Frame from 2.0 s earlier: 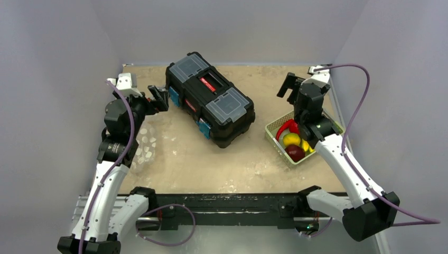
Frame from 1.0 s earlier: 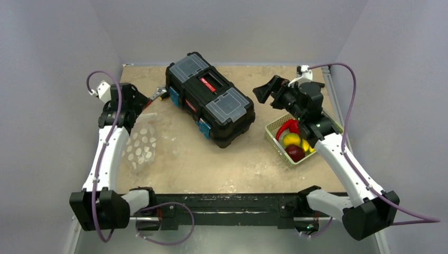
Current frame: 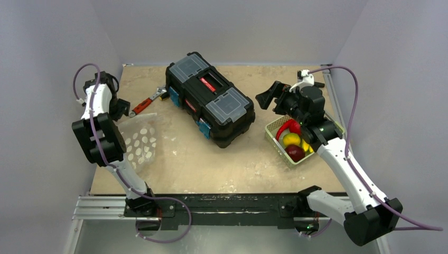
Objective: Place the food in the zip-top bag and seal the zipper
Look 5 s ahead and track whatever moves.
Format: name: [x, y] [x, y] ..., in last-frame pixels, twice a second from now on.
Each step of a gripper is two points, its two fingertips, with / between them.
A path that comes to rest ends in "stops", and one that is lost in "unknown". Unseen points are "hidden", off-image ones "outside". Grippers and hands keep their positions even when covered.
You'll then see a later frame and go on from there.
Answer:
clear dotted zip-top bag: [139, 144] [139, 146] [139, 146] [152, 139] [159, 143] [160, 146] [159, 146] [158, 146] [161, 146] stops
robot's left gripper: [117, 132]/[126, 116] [122, 132]/[127, 125] [122, 124]/[122, 124] [142, 127]/[142, 127] [162, 133]/[162, 133] [165, 133]/[165, 133] [165, 135]/[165, 135] [165, 136]/[165, 136] [164, 137]/[170, 138] [162, 139]/[162, 139] [155, 140]/[155, 140]
robot's right gripper: [257, 96]/[274, 99] [256, 98]/[273, 101] [256, 100]/[273, 104] [250, 106]/[266, 107] [187, 137]/[204, 128] [175, 143]/[190, 138] [177, 141]/[185, 138] [179, 144]/[179, 144] [174, 138]/[174, 138] [175, 133]/[175, 133] [183, 135]/[183, 135]

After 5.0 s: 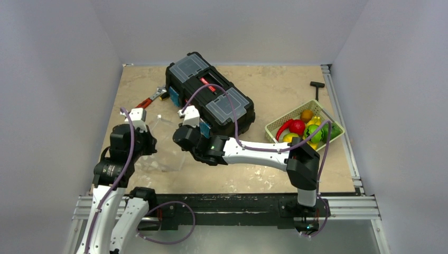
bright red round fruit: [297, 127] [297, 127] [297, 127] hidden hidden hidden hidden hidden hidden [269, 107] [199, 137]
robot's right gripper: [183, 136]/[183, 136] [177, 140]/[186, 136] [204, 124]/[219, 118] [269, 106]/[283, 110] [289, 112]/[301, 121] [291, 119]/[302, 128] [292, 121]/[303, 130] [294, 120]/[303, 127] [298, 113]/[307, 121] [270, 96]/[279, 96] [196, 147]/[200, 137]

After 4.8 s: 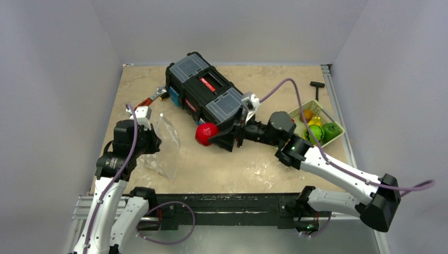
bright red round fruit: [206, 134] [183, 142] [165, 149] [176, 146] [175, 143] [171, 142] [163, 155] [159, 159] stops
robot's right gripper: [210, 137]/[214, 128] [174, 155]/[180, 144] [164, 152]/[173, 143] [173, 151]/[183, 144] [173, 147]/[183, 141] [167, 144]/[178, 137] [167, 147]/[183, 138] [169, 140]/[187, 130] [217, 115]/[239, 108] [286, 101]/[303, 110] [306, 119]/[319, 135]

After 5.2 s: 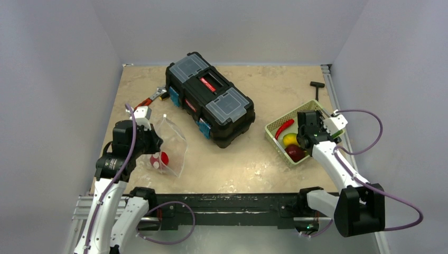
small green striped watermelon: hidden hidden hidden [293, 113] [246, 120] [190, 144] [176, 140] [173, 147] [173, 150] [172, 154] [173, 154]
robot's right gripper: [312, 125]/[324, 142] [308, 124]/[319, 140] [309, 126]/[317, 136] [296, 113]/[306, 121] [256, 115]/[263, 110] [189, 152]/[195, 140] [172, 144]/[183, 135] [169, 145]/[182, 133] [165, 147]/[181, 132] [182, 133]/[200, 118] [236, 102]/[258, 101]

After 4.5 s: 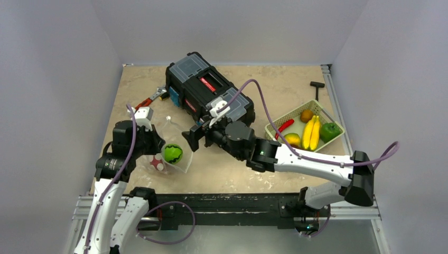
yellow-green mango: [291, 141] [291, 141] [291, 141] [291, 141] [291, 141] [290, 141] [289, 140] [288, 125] [244, 121] [187, 147] [173, 149]
robot's right gripper: [182, 133]/[201, 118] [238, 102]/[259, 101] [283, 110]/[300, 121] [284, 127]/[299, 140] [285, 132]/[298, 143] [286, 133]/[295, 141] [287, 134]/[295, 141] [284, 114]/[294, 120] [233, 128]/[239, 124] [173, 163]/[179, 152] [175, 149]/[184, 141]

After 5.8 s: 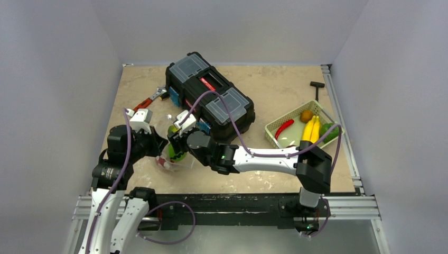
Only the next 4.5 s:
dark red apple: [295, 152] hidden hidden [295, 152] hidden [295, 152] [294, 152] [294, 151] [293, 150] [292, 138]
robot's right gripper: [170, 136]/[180, 128] [167, 141]/[182, 129] [170, 140]/[187, 127] [197, 132]/[216, 121] [267, 109]/[284, 114] [292, 128]/[306, 140] [289, 140]/[303, 152] [285, 144]/[298, 155] [285, 145]/[296, 155] [289, 134]/[299, 145]

